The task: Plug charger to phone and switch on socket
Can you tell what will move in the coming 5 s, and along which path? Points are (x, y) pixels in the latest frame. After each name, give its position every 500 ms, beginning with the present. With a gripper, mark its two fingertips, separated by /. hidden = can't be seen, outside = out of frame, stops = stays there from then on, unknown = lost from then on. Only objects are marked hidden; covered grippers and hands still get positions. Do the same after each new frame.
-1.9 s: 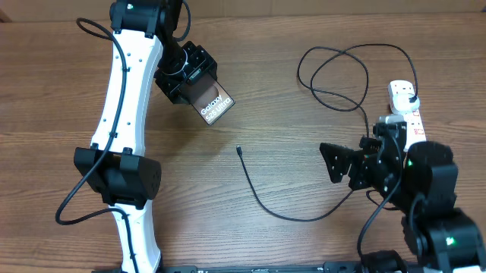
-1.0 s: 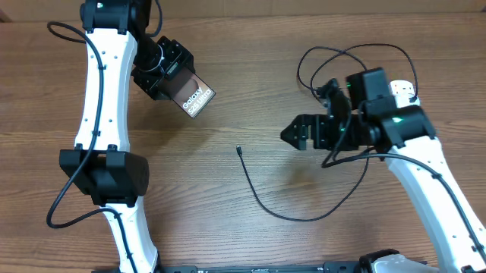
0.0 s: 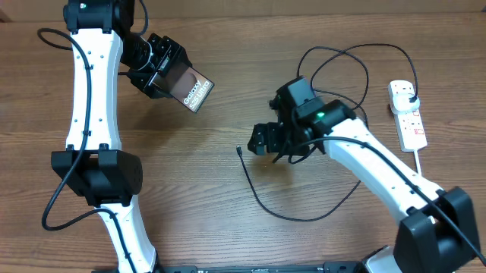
Galaxy smartphone: (186, 85) (186, 86) (185, 85) (191, 86) (198, 87) (205, 89) (211, 91) (212, 92) (212, 92) (214, 90) (235, 79)
robot's left gripper: (173, 93)/(189, 66) (173, 94)/(190, 67) (172, 95)/(188, 68) (173, 96)/(187, 67) (186, 98)/(199, 70) (199, 102)/(211, 73) (203, 103)/(215, 74) (203, 103)/(215, 74) (202, 104)/(214, 76) (201, 108)/(217, 71) (198, 96)/(224, 63)
robot's right gripper: (252, 147)/(281, 146) (252, 137)/(281, 143) (239, 102)/(259, 116) (227, 82)/(239, 97) (221, 82)/(232, 97) (217, 86)/(227, 98) (217, 88)/(225, 97) (220, 91)/(222, 93) (219, 92)/(220, 92) (219, 93)/(219, 93) (242, 84)/(242, 84)

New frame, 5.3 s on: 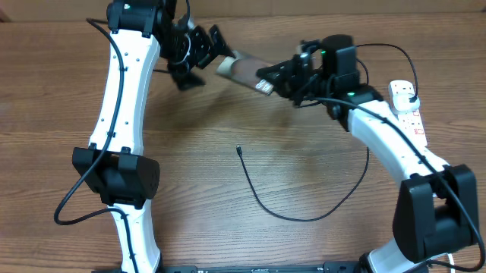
Galaxy smartphone: (247, 73) (276, 20) (266, 8) (260, 8) (259, 8) (260, 13) (227, 33) (203, 42) (206, 73) (212, 74) (192, 61)
robot's left gripper: (208, 79)/(236, 52) (246, 38)/(260, 8) (249, 14)/outside (248, 7)/outside (249, 1)/(249, 0) (246, 6)/(247, 5) (217, 28)/(217, 27) (194, 38)/(195, 38) (200, 68)/(200, 68) (205, 67)/(205, 67) (198, 51)/(198, 51)
robot's right gripper: (263, 74)/(263, 74) (285, 28)/(285, 28) (272, 16)/(272, 16) (266, 16)/(266, 17) (266, 17)/(266, 17) (269, 8)/(262, 27) (258, 47)/(263, 65) (261, 90)/(274, 101) (264, 109)/(281, 116) (261, 117)/(279, 120) (255, 118)/(271, 119)

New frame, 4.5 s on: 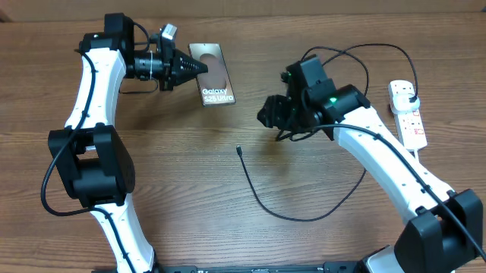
Galaxy smartphone: (212, 74) (192, 61) (175, 52) (172, 52) (172, 52) (172, 52) (172, 51) (180, 50) (195, 51) (208, 53) (214, 56)
black charger cable: (336, 120) (336, 120) (336, 120) (336, 120) (336, 120) (335, 120) (332, 117) (327, 111) stops
robot's left gripper: (205, 67)/(205, 67) (198, 51)/(198, 51) (165, 47)/(165, 47) (165, 47)/(165, 47) (165, 47)/(165, 47) (165, 47)/(165, 47) (165, 48)/(165, 47) (176, 45)/(176, 44) (196, 47)/(196, 46) (205, 48)/(205, 48) (207, 49)/(207, 49)
robot's right gripper: (261, 117)/(279, 120) (255, 118)/(271, 119) (240, 145)/(254, 144) (242, 157)/(252, 156) (237, 170)/(247, 168) (238, 167)/(242, 166) (247, 154)/(247, 154) (224, 130)/(224, 130) (224, 125)/(224, 125) (232, 117)/(232, 117) (229, 119)/(229, 119)

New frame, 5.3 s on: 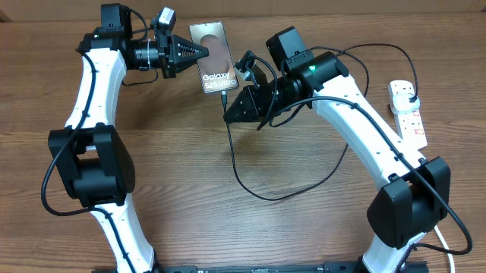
Galaxy smartphone: (214, 57) (215, 57) (216, 56) (221, 58) (222, 58) (221, 58) (175, 55) (146, 55) (147, 58) stops
robot's left gripper: (207, 51)/(207, 51) (209, 50)/(209, 50) (209, 50)/(209, 50) (216, 52)/(216, 52) (216, 52)/(216, 52) (216, 52)/(216, 52) (146, 47)/(146, 46) (140, 51)/(140, 51) (141, 55)/(141, 55) stops
robot's right gripper: (229, 118)/(229, 118) (230, 121)/(230, 121) (231, 120)/(231, 120) (232, 120)/(232, 120) (234, 120)/(234, 120) (235, 115)/(235, 115) (229, 110)/(240, 108) (222, 99)/(231, 97) (216, 111)/(223, 109) (237, 117)/(237, 117) (242, 126)/(245, 126)

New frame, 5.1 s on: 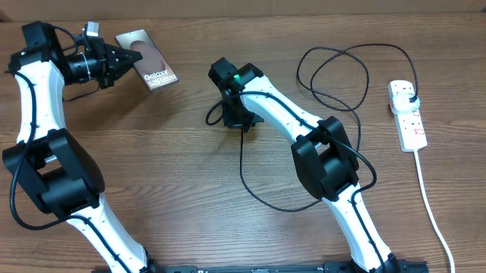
Galaxy smartphone: (147, 60) (147, 61) (161, 59) (175, 56) (188, 54) (181, 57) (175, 60) stops
black charger cable: (330, 114) (330, 115) (329, 115) (328, 115) (327, 114) (334, 118) (339, 120) (339, 118) (339, 118) (338, 118) (333, 116)
robot's left gripper: (141, 56)/(141, 56) (141, 58)/(142, 57) (142, 56)/(142, 55) (174, 48)/(174, 48) (182, 49)/(182, 49) (172, 54)/(172, 54) (170, 56)/(170, 56) stops
robot's right gripper: (242, 127)/(245, 127) (243, 129)/(243, 129) (234, 130)/(234, 130) (237, 120)/(237, 120) (222, 128)/(222, 128) (263, 141)/(263, 141) (262, 148)/(275, 149) (254, 142)/(278, 137) (258, 150)/(273, 149) (266, 151)/(266, 151) (240, 147)/(241, 147)

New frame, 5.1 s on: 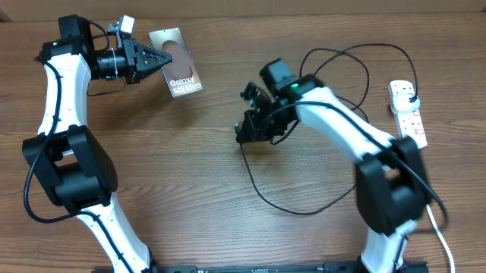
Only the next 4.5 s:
Galaxy smartphone: (176, 62) (196, 57) (207, 59) (208, 59) (211, 60) (213, 61) (216, 62) (218, 63) stops
robot's left gripper: (170, 58)/(170, 57) (190, 51)/(190, 51) (200, 53)/(200, 53) (201, 53)/(201, 53) (204, 54)/(204, 54) (204, 54)/(204, 54) (205, 55)/(205, 54) (213, 57)/(213, 56) stops
robot's right gripper: (240, 140)/(240, 140) (221, 133)/(221, 133) (222, 120)/(222, 120) (224, 117)/(224, 117) (224, 117)/(224, 117) (224, 117)/(224, 117) stops

